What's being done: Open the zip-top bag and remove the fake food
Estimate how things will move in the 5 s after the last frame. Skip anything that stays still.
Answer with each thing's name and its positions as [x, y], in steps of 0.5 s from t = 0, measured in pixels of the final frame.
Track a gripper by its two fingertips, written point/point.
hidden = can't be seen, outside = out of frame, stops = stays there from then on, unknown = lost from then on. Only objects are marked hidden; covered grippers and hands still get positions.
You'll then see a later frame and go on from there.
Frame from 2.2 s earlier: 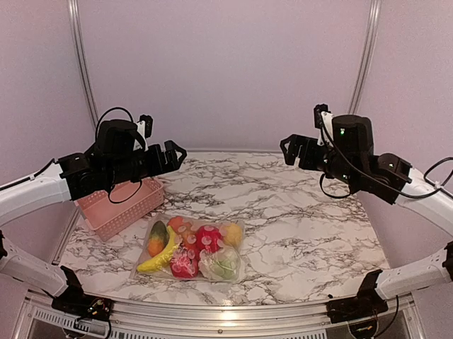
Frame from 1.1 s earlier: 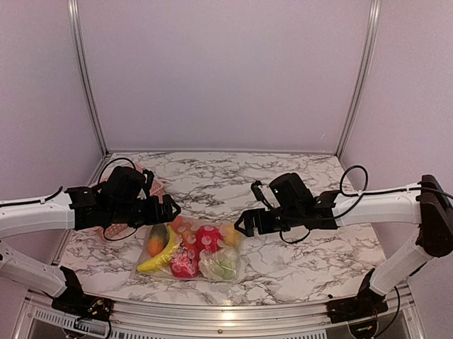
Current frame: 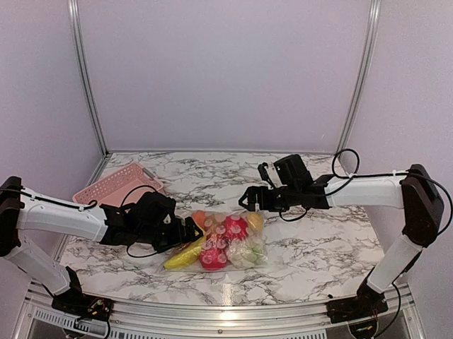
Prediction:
clear zip-top bag of fake food: [218, 242] [237, 242] [249, 242] [247, 242] [246, 242] [247, 242] [252, 234] [260, 213] [260, 213] [265, 212] [270, 211]
robot's left gripper: [178, 243]/[203, 234] [219, 236]/[243, 227] [190, 213]/[215, 204] [180, 219]/[204, 213] [173, 240]/[196, 235] [178, 249]/[202, 246] [183, 235]/[207, 230] [188, 229]/[212, 224] [197, 228]/[214, 223] [225, 231]/[230, 229] [236, 237]/[245, 233]
robot's right gripper: [240, 203]/[262, 205] [252, 195]/[275, 196] [247, 231]/[271, 232] [240, 231]/[264, 233] [252, 230]/[277, 231] [238, 269]/[265, 264] [256, 242]/[280, 247] [269, 186]/[290, 195] [281, 201]/[302, 208] [281, 206]/[301, 214] [275, 179]/[295, 186]

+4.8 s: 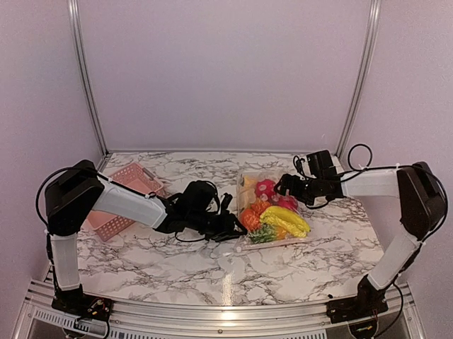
clear zip-top bag of fake food: [270, 211] [270, 211] [270, 211] [272, 211] [274, 211] [277, 209] stops
robot's left gripper: [239, 235]/[245, 232] [230, 242]/[238, 238] [238, 245]/[246, 241] [235, 249]/[241, 245] [253, 245]/[253, 244] [268, 247]/[272, 243] [264, 253]/[267, 250] [271, 248]/[271, 248] stops
robot's right gripper: [275, 188]/[295, 196] [286, 183]/[307, 190] [287, 210]/[307, 218] [284, 224]/[304, 232] [278, 238]/[296, 247] [280, 243]/[293, 253] [277, 246]/[287, 256] [276, 249]/[284, 258] [278, 249]/[283, 257] stops

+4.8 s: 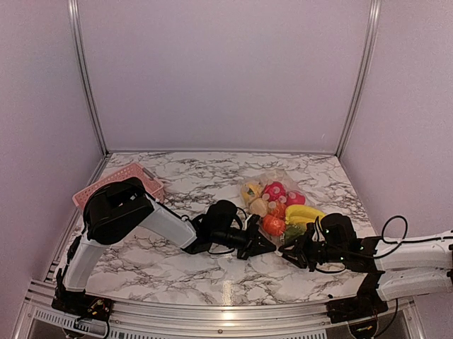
robot's left gripper: [274, 249]/[275, 249] [274, 250]/[274, 250] [272, 251]/[272, 251] [271, 253]/[271, 253] [274, 254]/[275, 254] [281, 248]/[281, 248] [283, 247]/[283, 247] [283, 248]/[283, 247] [282, 251]/[284, 247] [283, 255]/[287, 250] [286, 250]/[286, 249]
robot's right gripper: [279, 249]/[282, 254] [281, 247]/[283, 252] [280, 247]/[283, 252] [282, 244]/[284, 250] [282, 247]/[285, 254] [282, 248]/[286, 255] [285, 249]/[287, 255] [286, 249]/[288, 253] stops

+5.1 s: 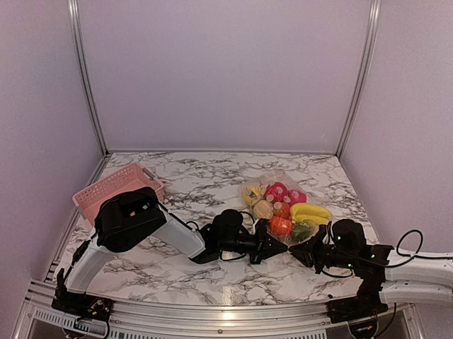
clear zip-top bag of fake food: [285, 210] [284, 210] [283, 210] [284, 210] [284, 210] [284, 210] [283, 210] [282, 207] [281, 201] [280, 195] [279, 189]
robot's left gripper: [286, 249]/[286, 249] [285, 251]/[285, 251] [283, 252]/[283, 252] [282, 255]/[285, 248] [286, 251]/[289, 245] [287, 250]/[287, 250] [282, 251]/[282, 251] [277, 242]/[277, 242] [269, 234]/[269, 233] [267, 227]/[267, 227] [266, 219]/[266, 219]
robot's right gripper: [290, 249]/[290, 250] [292, 248]/[292, 249] [294, 248]/[294, 249] [295, 246]/[295, 248] [294, 245]/[294, 246] [293, 245]/[294, 246] [297, 243]/[297, 244] [305, 225]/[306, 226] [318, 204]/[319, 205] [328, 181]/[328, 182] [329, 162]/[329, 163]

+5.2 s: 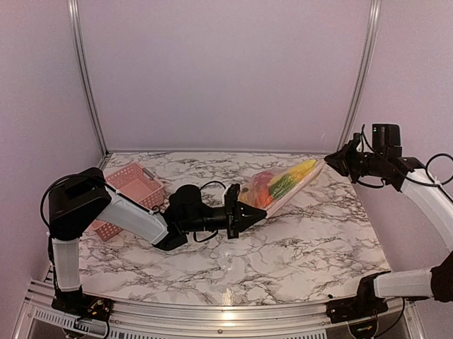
clear zip-top bag of fake food: [279, 187] [286, 181] [293, 174] [287, 176] [279, 177] [278, 178] [276, 178] [276, 179] [281, 179] [286, 183] [284, 188]
robot's left gripper: [265, 216]/[265, 216] [262, 231]/[267, 220] [262, 177]/[274, 171] [253, 155]/[271, 156] [247, 165]/[262, 169] [248, 172]/[261, 176] [253, 169]/[261, 171] [260, 173]/[261, 173] [268, 173]/[268, 173] [272, 169]/[272, 169] [273, 168]/[273, 168]
robot's right gripper: [327, 158]/[328, 159] [334, 135]/[335, 136] [320, 126]/[320, 127] [300, 127]/[301, 128] [282, 127]/[283, 128] [281, 127]/[282, 129] [278, 129]/[278, 130] [276, 129]/[276, 130] [285, 117]/[293, 126] [292, 145]/[304, 150] [291, 190]/[302, 192]

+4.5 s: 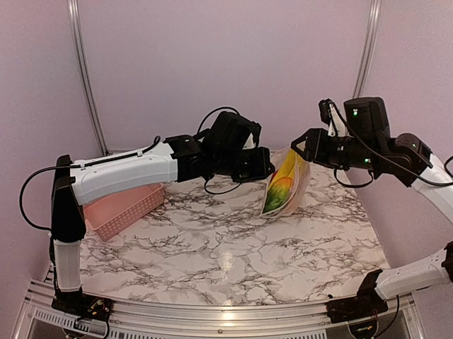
clear zip-top bag of fake food: [286, 183] [284, 188] [282, 192] [268, 198] [262, 202] [280, 204] [280, 204] [287, 200] [297, 196] [299, 201] [298, 203]
robot's left gripper: [272, 169]/[272, 169] [273, 168]/[273, 168] [273, 170]/[274, 170] [274, 151]/[274, 151] [280, 153]/[280, 153] [284, 159]/[284, 159] [285, 160]/[285, 160] [284, 160]/[284, 160] [288, 160]/[289, 160] [266, 200]/[270, 199] [256, 166]/[268, 165]
robot's right gripper: [292, 145]/[304, 150] [291, 190]/[302, 192] [289, 191]/[299, 193] [295, 169]/[307, 173] [302, 171]/[316, 176] [319, 166]/[333, 171] [318, 177]/[328, 180] [320, 183]/[320, 183] [331, 138]/[331, 138] [307, 164]/[307, 164] [293, 166]/[293, 166]

